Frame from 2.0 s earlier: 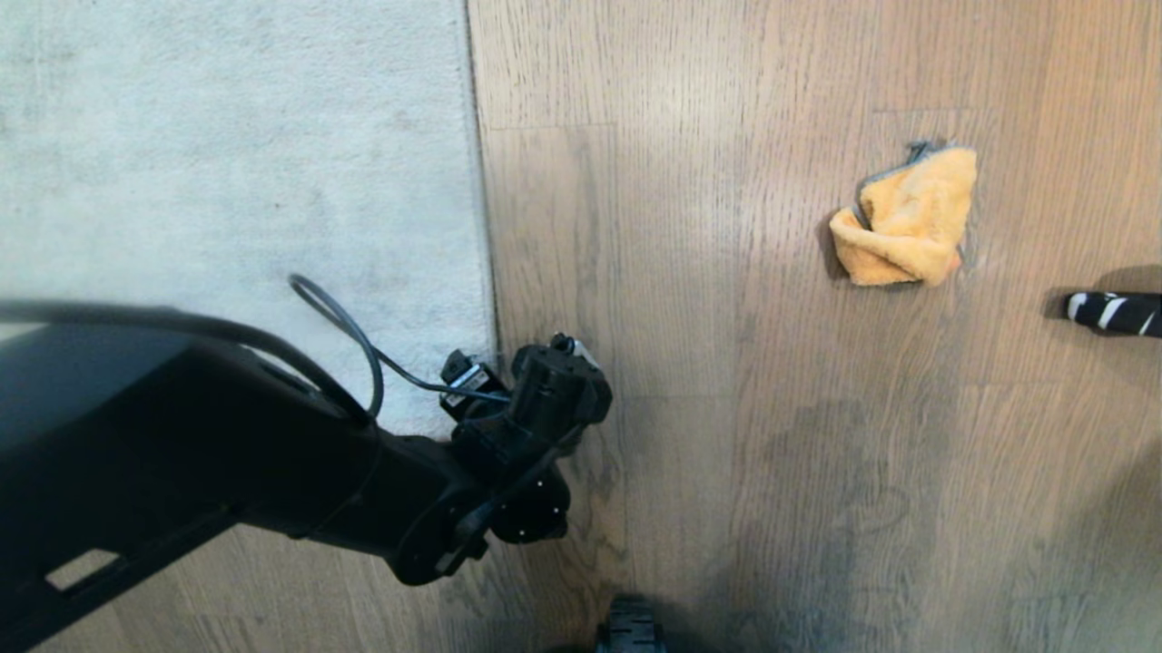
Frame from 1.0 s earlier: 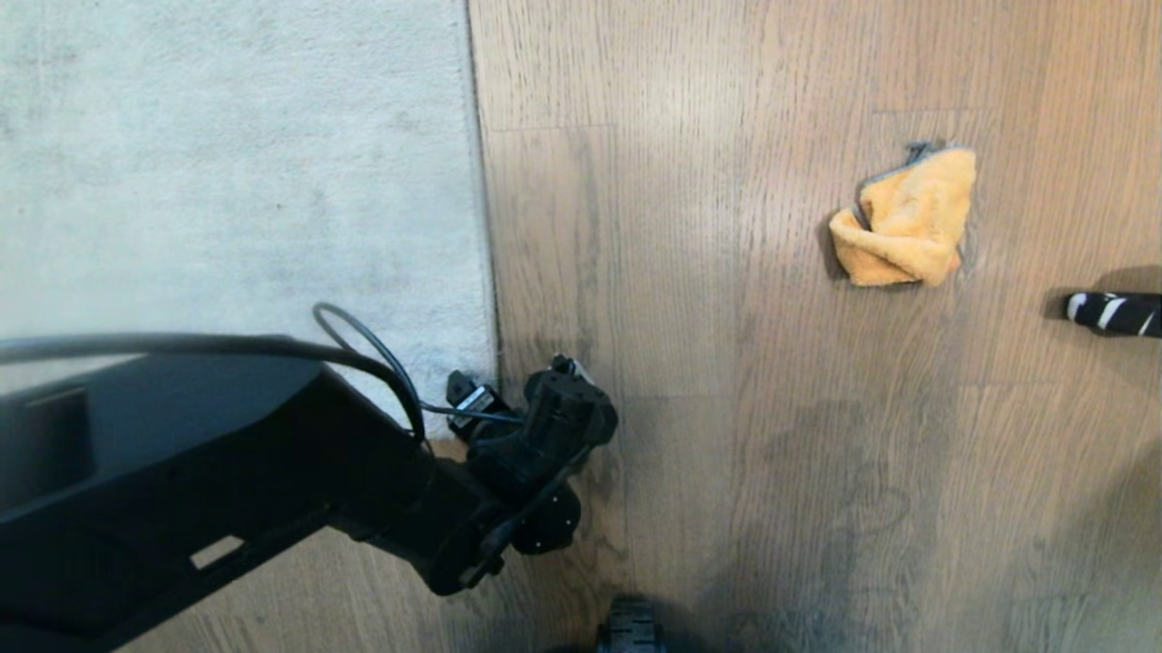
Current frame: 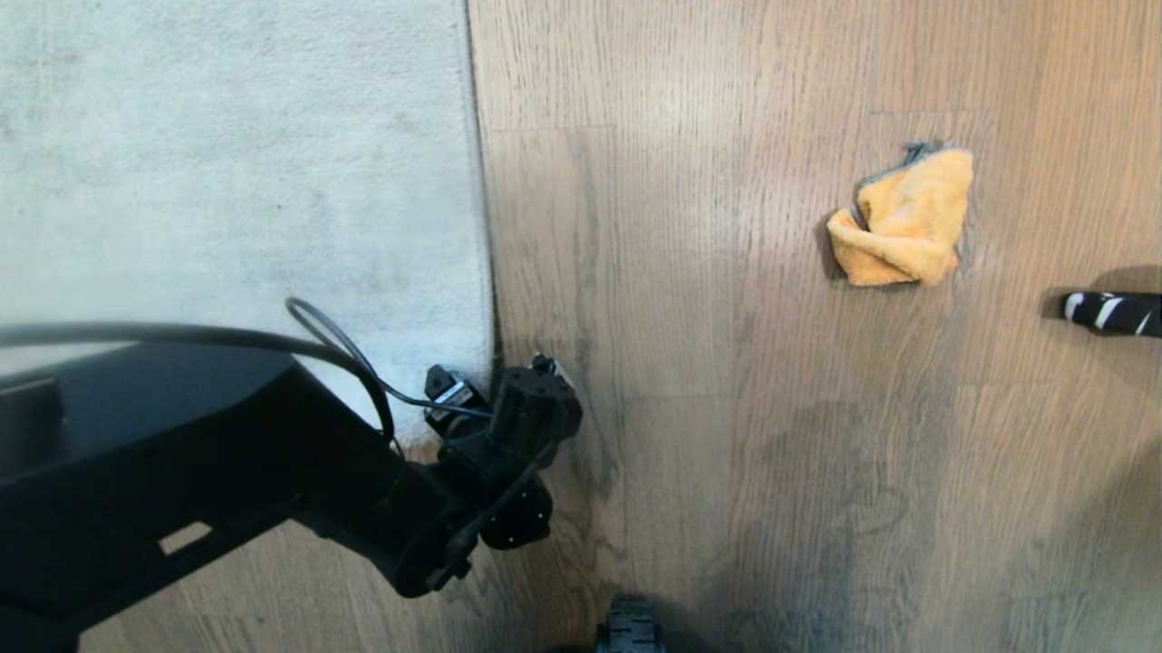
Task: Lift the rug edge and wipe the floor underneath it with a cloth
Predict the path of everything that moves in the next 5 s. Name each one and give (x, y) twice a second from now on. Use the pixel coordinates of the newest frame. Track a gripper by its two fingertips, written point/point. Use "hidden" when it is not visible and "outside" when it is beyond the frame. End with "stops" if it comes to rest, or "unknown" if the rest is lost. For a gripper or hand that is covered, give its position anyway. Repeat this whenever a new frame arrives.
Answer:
light grey rug: (243, 219) (243, 220) (240, 221) (236, 218) (239, 218) (241, 217) (237, 216) (233, 215) (225, 210) (200, 196) (157, 199)
robot's left gripper: (430, 369)/(480, 425) (415, 364)/(465, 423) (366, 356)/(420, 419) (309, 358)/(374, 423) (346, 342)/(413, 397) (378, 307)/(446, 354) (388, 314)/(430, 343) (372, 321)/(406, 344) (317, 314)/(359, 336) (195, 300)/(255, 317) (20, 294)/(106, 299)

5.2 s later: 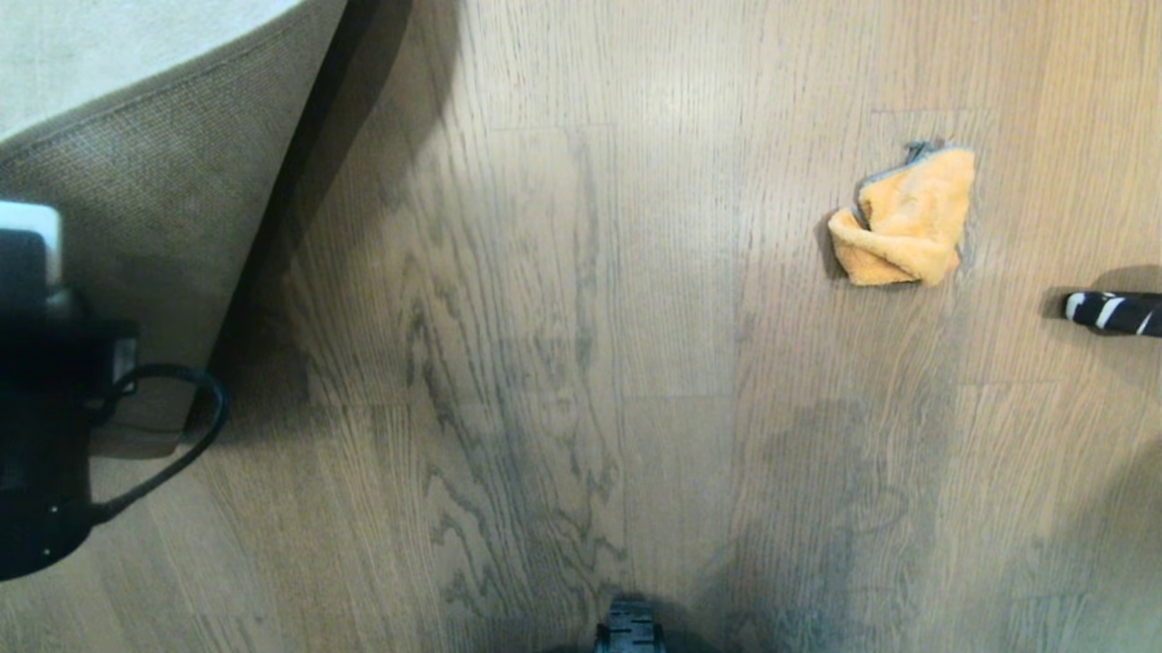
light grey rug: (140, 200) (123, 210) (116, 212) (104, 213) (96, 216) (99, 222) (107, 228) (115, 234) (133, 240) stops
orange cloth: (908, 219) (908, 219) (908, 219) (908, 219) (908, 219) (922, 218) (945, 215) (969, 213) (1040, 211) (1055, 209) (1055, 209)
robot's left gripper: outside/(76, 303) outside/(42, 337) outside/(16, 326) outside outside outside outside outside outside outside outside

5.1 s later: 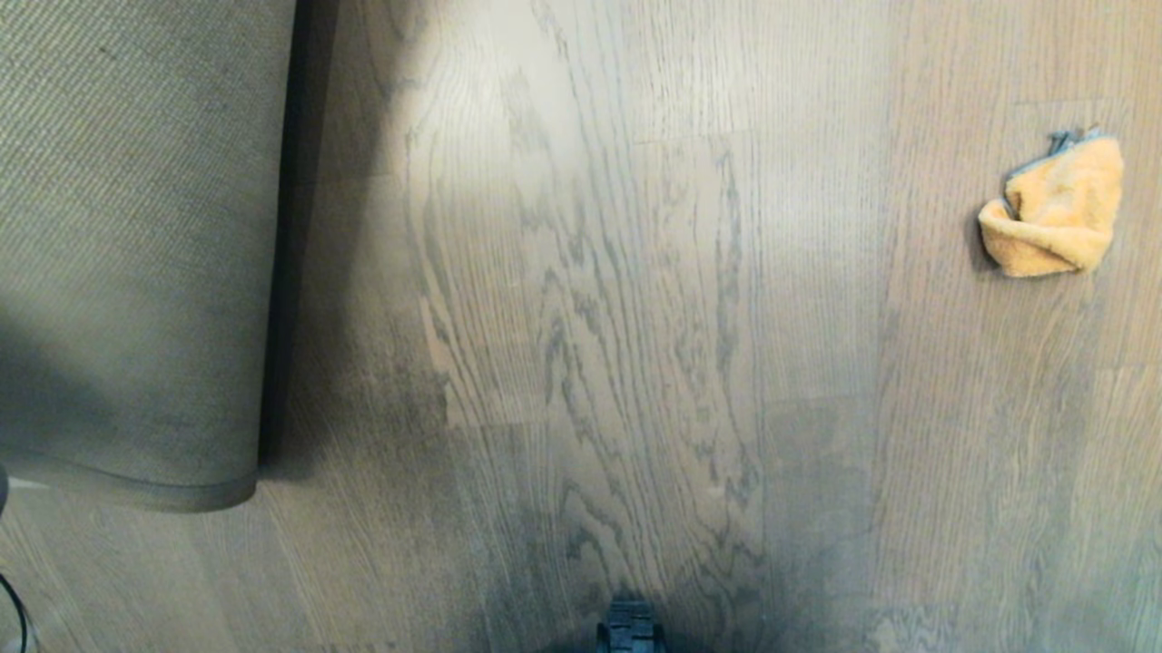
light grey rug: (136, 245) (146, 243) (156, 239) (164, 237) stops
orange cloth: (1055, 209) (1055, 209) (1055, 209) (1055, 209) (1055, 209) (1055, 209) (1063, 205) (1074, 192) (1073, 190) (1015, 196) (949, 203)
robot's left gripper: outside outside outside outside/(61, 378) (11, 384)/(82, 389) (23, 387)/(93, 392) (27, 391)/(96, 396) (32, 405)/(100, 410) stops
robot's right gripper: outside outside outside (1128, 526)/(1131, 525) (944, 376)/(997, 361) (976, 289)/(1062, 277) (1003, 254)/(1101, 244) (1010, 231)/(1111, 224) (1034, 228)/(1086, 225) (1037, 229)/(1044, 228) (973, 227)/(980, 226)

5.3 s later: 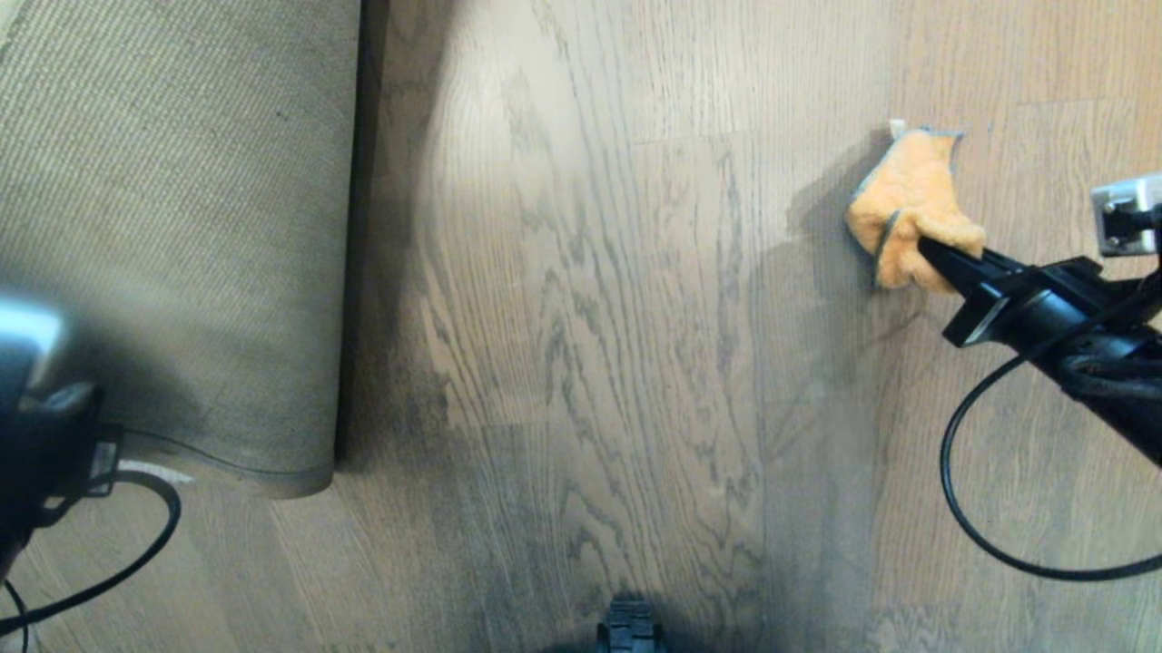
orange cloth: (913, 207) (779, 262) (634, 313) (499, 358) (462, 402) (480, 390) (526, 363) (556, 338) (567, 335) (565, 351) (564, 367)
robot's left gripper: (29, 405)/(98, 410) (21, 409)/(91, 413) (15, 413)/(86, 417) (15, 420)/(85, 424) (16, 427)/(86, 431) (5, 437)/(77, 440) (2, 442)/(74, 445) (6, 444)/(78, 447) (23, 447)/(93, 451) stops
robot's right gripper: (926, 238)/(933, 237) (800, 284)/(805, 281) (655, 327)/(660, 323) (495, 401)/(501, 395) (455, 441)/(462, 435) (473, 429)/(479, 425) (523, 383)/(529, 381) (576, 331)/(582, 330) (652, 274)/(657, 273) (712, 241)/(717, 241) (635, 316)/(640, 315)

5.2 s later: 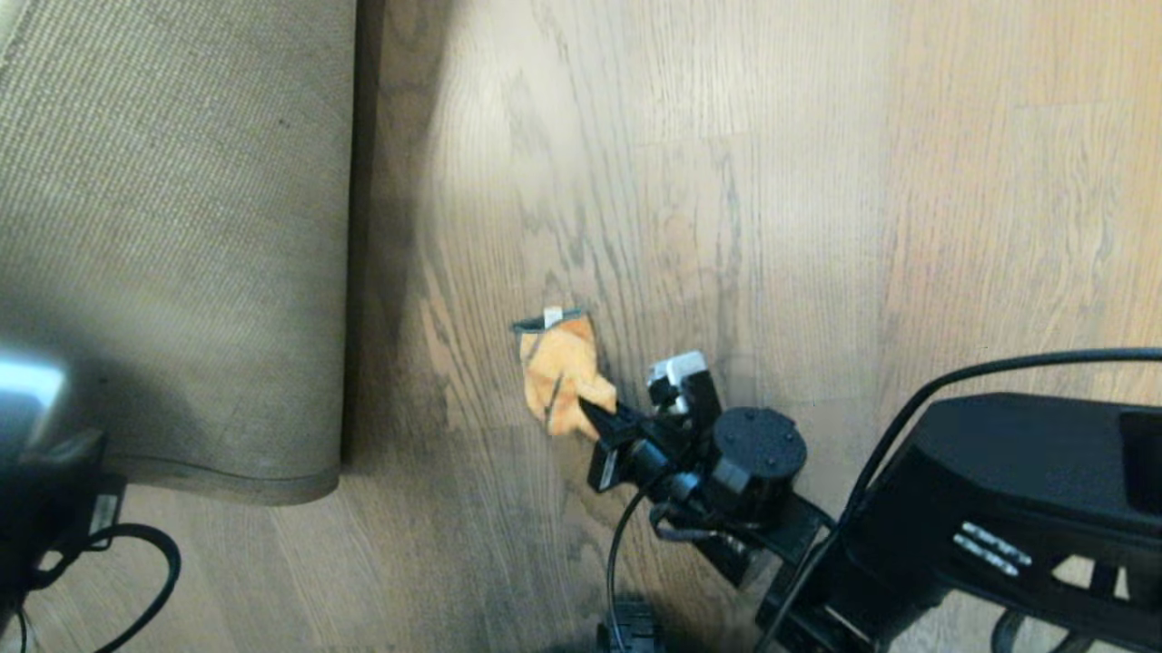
light grey rug: (172, 243) (172, 243) (172, 243) (172, 243) (172, 243) (172, 243) (172, 243) (171, 247) (182, 242) (269, 221) (309, 241)
orange cloth: (563, 374) (574, 424) (602, 425) (642, 362) (665, 302) (675, 257) (607, 322) (472, 480) (482, 460) (546, 377) (587, 331)
robot's left gripper: (31, 447)/(101, 452) (31, 448)/(100, 453) (31, 448)/(100, 452) (31, 448)/(100, 453) (30, 448)/(99, 453) (29, 448)/(99, 453) (25, 448)/(95, 453) (14, 462)/(86, 466) (8, 466)/(80, 470) (43, 469)/(48, 469) (44, 468)/(48, 468)
robot's right gripper: (589, 390)/(594, 388) (580, 472)/(586, 470) (647, 430)/(652, 429) (700, 352)/(705, 352) (738, 265)/(743, 266) (739, 259)/(744, 261) (624, 344)/(629, 345) (474, 519)/(482, 516) (482, 490)/(489, 488) (555, 383)/(560, 383) (624, 317)/(629, 318)

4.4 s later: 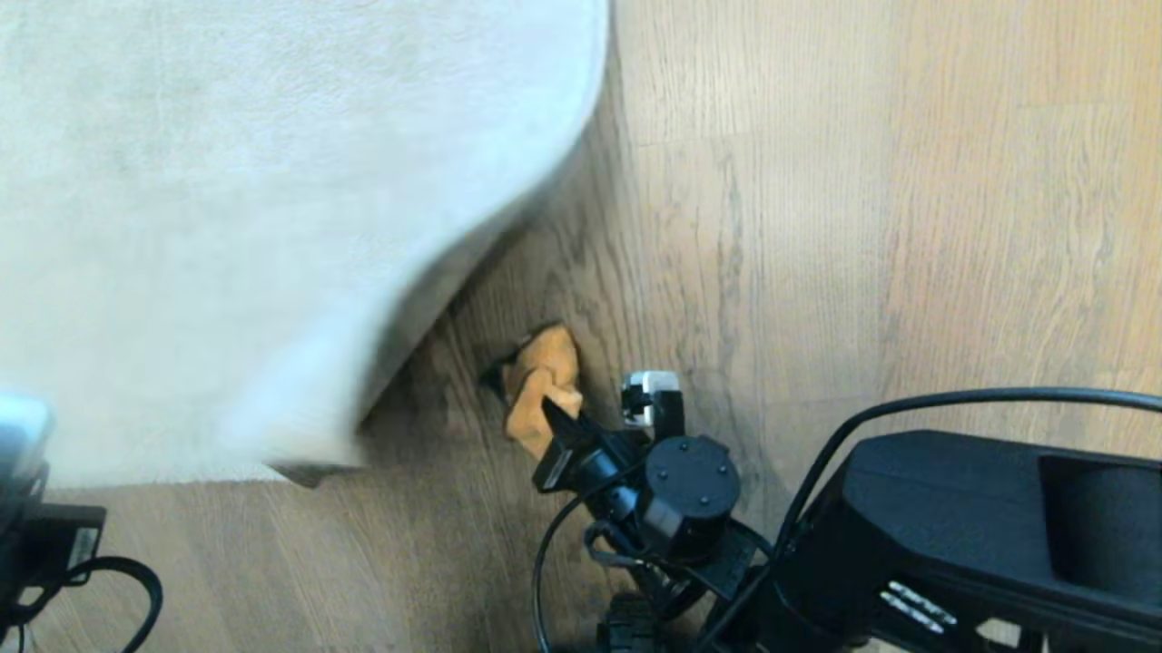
light grey rug: (260, 216) (306, 240) stops
orange cloth: (539, 386) (575, 341) (646, 292) (719, 243) (814, 277) (981, 258) (1105, 239) (1101, 262) (1091, 277) stops
robot's left gripper: (44, 471)/(48, 471) (44, 468)/(48, 468) (53, 465)/(58, 466) (60, 464)/(64, 464) (71, 460)/(76, 460) (86, 455)/(90, 456) (90, 455)/(94, 455) (91, 455)/(95, 455) (90, 456)/(94, 456) (88, 452)/(92, 452) (80, 447)/(84, 447)
robot's right gripper: (544, 401)/(549, 401) (605, 331)/(610, 332) (698, 270)/(702, 272) (789, 221)/(794, 223) (875, 259)/(881, 260) (1057, 238)/(1065, 239) outside (1155, 280)/outside (1117, 308)/(1149, 312) (1091, 318)/outside (1104, 342)/outside

